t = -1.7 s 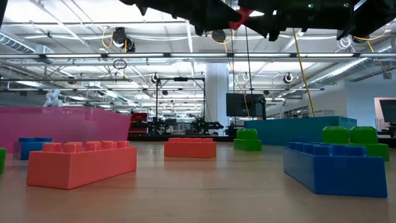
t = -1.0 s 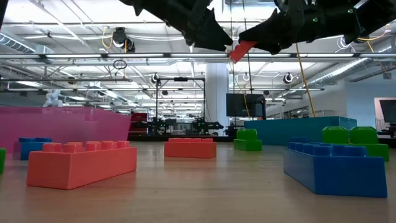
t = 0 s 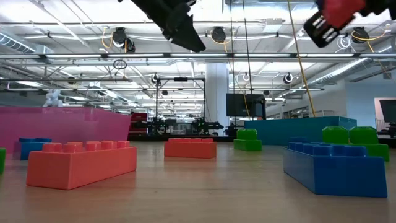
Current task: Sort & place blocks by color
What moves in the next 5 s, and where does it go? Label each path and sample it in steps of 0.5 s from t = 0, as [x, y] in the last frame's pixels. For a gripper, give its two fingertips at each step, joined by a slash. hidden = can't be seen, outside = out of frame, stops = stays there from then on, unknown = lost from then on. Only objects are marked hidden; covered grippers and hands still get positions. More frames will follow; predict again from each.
robot's left gripper: [200, 51]/[205, 49] [201, 50]/[208, 45] [213, 42]/[222, 32] [222, 26]/[231, 1] [217, 22]/outside [211, 16]/outside [216, 23]/outside [217, 20]/outside [215, 32]/[228, 14] [213, 39]/[225, 30] [200, 55]/[210, 53]
robot's right gripper: outside outside outside outside outside outside outside outside outside [273, 33]/[264, 42] [267, 76]/[260, 80]

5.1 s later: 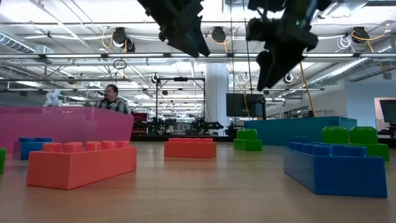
blue toy brick: [299, 143] [299, 143] [299, 143] [299, 142] [298, 140] [285, 115] [278, 79] [298, 91] hidden hidden hidden
robot's left gripper: [199, 56]/[208, 55] [179, 72]/[185, 73] [180, 71]/[186, 72] [180, 71]/[186, 72] [182, 70]/[188, 71] [182, 70]/[188, 71] [181, 70]/[188, 71] [181, 70]/[188, 71] [183, 69]/[190, 69] [193, 62]/[202, 60] [209, 76]/[215, 73]
robot's right gripper: [269, 85]/[262, 88] [291, 115]/[277, 114] [308, 130]/[289, 126] [311, 140]/[291, 134] [303, 142]/[294, 139] [286, 125]/[281, 123] [274, 75]/[274, 73] [296, 92]/[296, 91] [289, 97]/[292, 92] [266, 86]/[269, 88] [282, 79]/[275, 86]

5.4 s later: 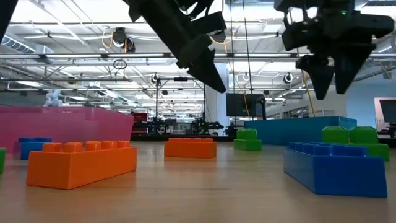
robot's left gripper: [219, 88]/[223, 91] [203, 58]/[205, 55] [202, 58]/[203, 54] [204, 56]/[206, 52] stops
robot's right gripper: [339, 90]/[322, 95] [386, 129]/[356, 125] [381, 129]/[352, 125] [364, 140]/[344, 134] [359, 150]/[345, 145] [360, 148]/[358, 148] [354, 103]/[354, 103] [349, 82]/[346, 83] [357, 121]/[332, 121] [371, 149]/[346, 146] [365, 133]/[352, 133]

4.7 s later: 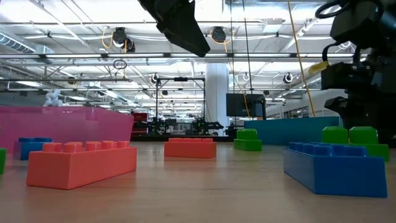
robot's left gripper: [204, 56]/[208, 51] [204, 56]/[207, 52] [203, 57]/[207, 52] [204, 57]/[207, 53] [199, 61]/[202, 57] [203, 59]/[208, 54] [204, 61]/[208, 55] [187, 70]/[190, 61] [116, 90]/[111, 80] [24, 62]/outside outside
robot's right gripper: [365, 149]/[352, 147] [368, 104]/[354, 107] outside outside outside outside outside [341, 40]/[321, 50] [316, 82]/[303, 82] [312, 85]/[299, 83] [303, 85]/[293, 83]

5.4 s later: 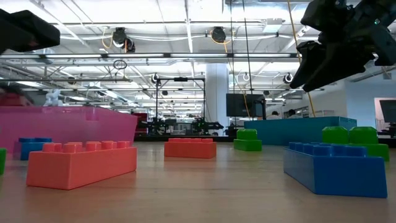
green toy brick: [1, 160] [1, 160] hidden [35, 84] [39, 87] hidden hidden hidden hidden hidden hidden
robot's left gripper: outside [4, 156]/outside outside [58, 77]/[42, 78] [55, 77]/[50, 79] [33, 101]/[28, 105] [41, 95]/[34, 101] [78, 52]/[71, 41] [65, 60]/[47, 52] [51, 79]/[20, 74] [36, 99]/outside
robot's right gripper: [303, 85]/[293, 83] [304, 86]/[293, 84] [304, 86]/[293, 84] [306, 88]/[296, 86] [307, 83]/[295, 84] [301, 77]/[290, 78] [302, 77]/[290, 78] [303, 79]/[291, 80] stops

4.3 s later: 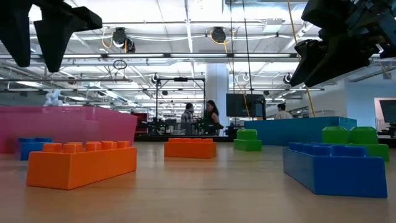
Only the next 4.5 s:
blue toy brick: [35, 149] [35, 149] [35, 149] [36, 149] [38, 149] [40, 149] [41, 149] [42, 149] [37, 152] [25, 155]
robot's left gripper: [53, 72]/[25, 67] [39, 97]/outside [48, 99]/outside [47, 121]/outside [44, 137]/outside [53, 139]/outside [53, 139]/outside [53, 140]/outside [53, 146]/outside [71, 122]/[2, 132]

